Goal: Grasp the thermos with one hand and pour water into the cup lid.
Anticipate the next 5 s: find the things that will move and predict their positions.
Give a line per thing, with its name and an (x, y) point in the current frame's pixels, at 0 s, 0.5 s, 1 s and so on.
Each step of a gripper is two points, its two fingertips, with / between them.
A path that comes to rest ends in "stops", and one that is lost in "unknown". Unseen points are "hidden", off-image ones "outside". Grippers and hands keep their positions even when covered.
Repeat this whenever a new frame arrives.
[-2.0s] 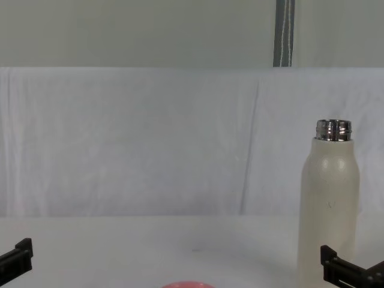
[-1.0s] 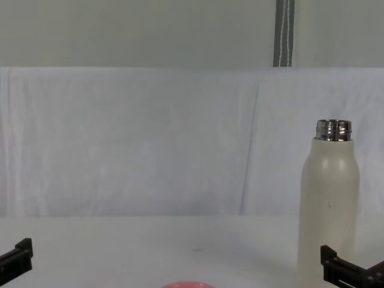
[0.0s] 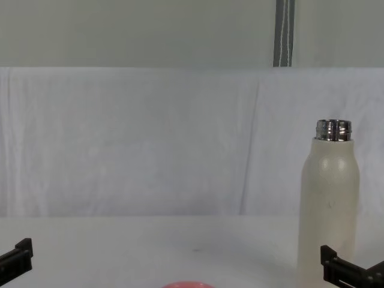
robot's right gripper: (322, 246)/outside (322, 246)/outside (322, 246)/outside (322, 246)/outside (325, 243)/outside (337, 226)/outside (325, 217)/(378, 214) (320, 228)/(371, 224) (310, 230)/(360, 226) (307, 226)/(355, 223) (303, 225)/(350, 222)

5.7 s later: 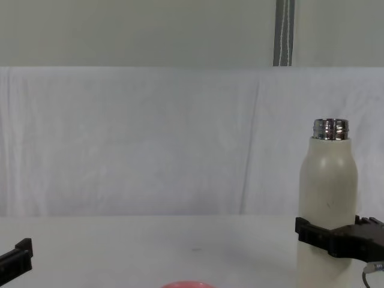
cream thermos bottle: (328, 213) (329, 213) (330, 213) (330, 213) (331, 210) (332, 195) (336, 185) (341, 181) (342, 188) (335, 204) (322, 222)
robot's right gripper: (296, 218)/(342, 216) (296, 216)/(342, 214) (296, 216)/(341, 214) (297, 216)/(340, 214) (297, 216)/(340, 214) (296, 206)/(340, 203) (302, 183)/(346, 172) (308, 195)/(353, 174) (313, 206)/(358, 172) (310, 228)/(352, 180) (302, 251)/(337, 194)

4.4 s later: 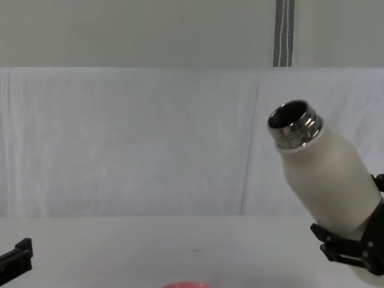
cream thermos bottle: (337, 200) (324, 220) (315, 229) (309, 228) (304, 228) (298, 227) (294, 229) (289, 231) (286, 231) stops
robot's right gripper: (312, 223)/(355, 178) (303, 248)/(339, 192) (298, 257)/(331, 198) (296, 261)/(326, 201) (295, 257)/(320, 196) (290, 252)/(312, 191) (286, 253)/(305, 192) (282, 254)/(298, 193) (279, 250)/(295, 190) stops

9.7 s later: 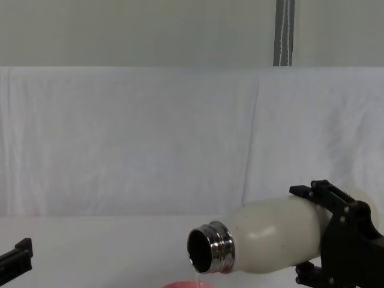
cream thermos bottle: (285, 232) (285, 231) (285, 232) (286, 232) (286, 233) (285, 233) (285, 233) (287, 227) (291, 197) (316, 162) (326, 172)
robot's right gripper: (279, 249)/(291, 189) (279, 248)/(291, 188) (280, 248)/(291, 188) (281, 249)/(292, 189) (281, 249)/(292, 189) (281, 250)/(292, 189) (280, 250)/(291, 190) (279, 247)/(293, 187) (278, 222)/(306, 164) (289, 188)/(332, 148) (294, 184)/(339, 162)

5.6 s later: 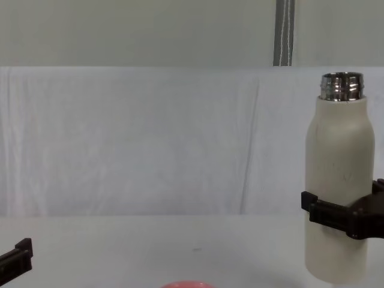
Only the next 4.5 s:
cream thermos bottle: (338, 183) (343, 195) (347, 207) (346, 205) (340, 205) (330, 206) (324, 207) (321, 208) stops
robot's right gripper: (302, 192)/(347, 181) (306, 201)/(350, 195) (312, 209)/(355, 204) (311, 208)/(354, 204) (308, 209)/(350, 205) (299, 207)/(341, 203) (288, 207)/(330, 203) (287, 209)/(328, 206) (289, 213)/(330, 209) (289, 213)/(331, 209)

